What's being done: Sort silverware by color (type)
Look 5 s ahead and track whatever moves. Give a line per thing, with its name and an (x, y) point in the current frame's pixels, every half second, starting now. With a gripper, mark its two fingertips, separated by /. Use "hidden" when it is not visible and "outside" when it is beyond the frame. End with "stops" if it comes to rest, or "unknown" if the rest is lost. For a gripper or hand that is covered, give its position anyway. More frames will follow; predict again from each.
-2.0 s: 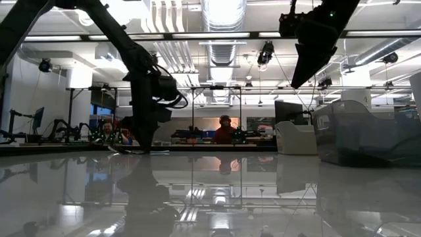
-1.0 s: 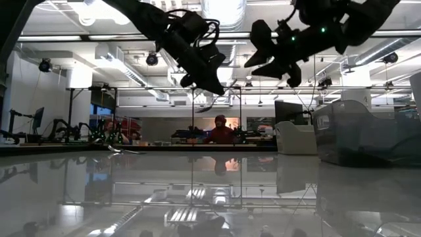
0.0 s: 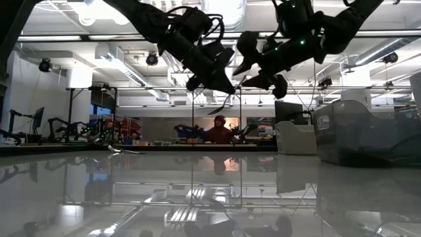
teal-handled utensil: (228, 98) (229, 98) (239, 96) (332, 49) hidden hidden hidden hidden hidden hidden hidden
robot's left gripper: (232, 91)/(232, 91) (233, 90)/(233, 90) (227, 98)/(230, 96) (218, 108)/(220, 107) (213, 112)/(215, 111) (210, 114)/(212, 114) (200, 120)/(201, 120) (141, 135)/(141, 137) (126, 140)/(124, 141) (130, 143)/(128, 144) (129, 144)/(126, 144)
robot's right gripper: (235, 72)/(242, 81) (238, 80)/(238, 81) (240, 73)/(240, 73) (287, 50)/(287, 50) (396, 9)/(396, 9) outside outside outside (372, 51)/(370, 52) (347, 65)/(346, 66) (346, 66)/(346, 66)

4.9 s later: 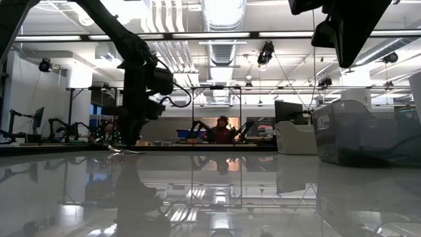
silver metal spoon: (124, 151) (124, 151) (122, 151) (141, 142) (175, 125) (188, 118) (192, 116) (200, 115) (209, 112) (214, 106) (217, 102)
robot's left gripper: (132, 144)/(129, 145) (128, 150)/(125, 151) (127, 157)/(126, 157) (130, 153)/(130, 153) (191, 115)/(191, 115) (197, 111)/(197, 111) (198, 111)/(198, 111) (205, 105)/(205, 105) (207, 110)/(207, 110) (220, 98)/(220, 98) (224, 93)/(224, 93)
robot's right gripper: (347, 65)/(346, 66) (343, 66)/(342, 67) (335, 68)/(334, 68) (317, 72)/(316, 72) (276, 93)/(276, 93) (243, 95)/(243, 95) (228, 82)/(228, 82) (228, 78)/(230, 81) (230, 81)/(235, 87) (229, 85)/(234, 90) (230, 84)/(230, 84)

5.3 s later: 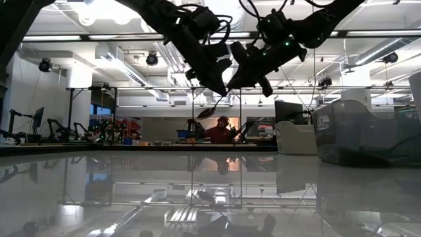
silver metal spoon: (217, 103) (275, 115) (306, 130) (319, 148) (324, 155) (324, 155) (324, 155) (322, 154) (318, 147) (301, 116) (349, 59)
robot's left gripper: (224, 93)/(224, 93) (211, 103)/(213, 103) (207, 105)/(209, 105) (203, 107)/(204, 108) (201, 110)/(202, 111) (196, 119)/(198, 120) (174, 118)/(175, 120) (170, 118)/(171, 120) (167, 118)/(169, 120) stops
robot's right gripper: (229, 84)/(229, 84) (265, 74)/(265, 74) (309, 43)/(309, 43) (322, 81)/(322, 83) (333, 112)/(329, 114) (334, 126)/(332, 128) (341, 144)/(338, 146) (335, 157)/(332, 159) (326, 159)/(325, 159) (303, 123)/(303, 123) (339, 53)/(338, 53)

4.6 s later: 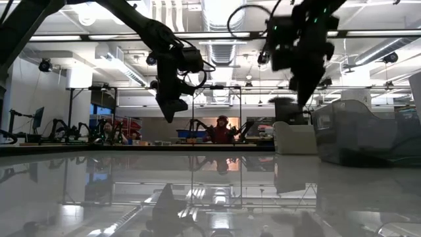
silver metal spoon: (295, 104) (363, 47) (370, 95) hidden hidden hidden hidden hidden hidden hidden hidden
robot's left gripper: (167, 118)/(169, 120) (166, 118)/(168, 120) (166, 118)/(168, 120) (165, 118)/(167, 120) (171, 119)/(172, 120) (175, 89)/(176, 88) (143, 90)/(144, 89) (131, 100)/(132, 98) (124, 119)/(125, 117) (116, 118)/(119, 117) (135, 83)/(138, 81)
robot's right gripper: (298, 108)/(298, 108) (360, 49)/(360, 49) (378, 98)/(378, 98) (383, 93)/(376, 99) (308, 60)/(306, 64) (309, 89)/(308, 92) (304, 88)/(304, 90) stops

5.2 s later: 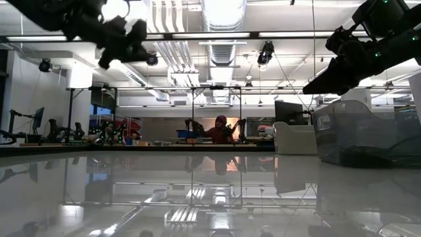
robot's left gripper: (146, 63)/(149, 61) (111, 8)/(112, 4) (86, 9)/(87, 5) (90, 16)/(91, 12) (98, 34)/(99, 30) (108, 71)/(110, 68) (109, 78)/(111, 75) (105, 80)/(108, 78) stops
robot's right gripper: (304, 86)/(303, 88) (304, 85)/(303, 86) (311, 56)/(311, 59) (325, 49)/(324, 52) (325, 71)/(324, 73) (324, 75)/(323, 77) stops

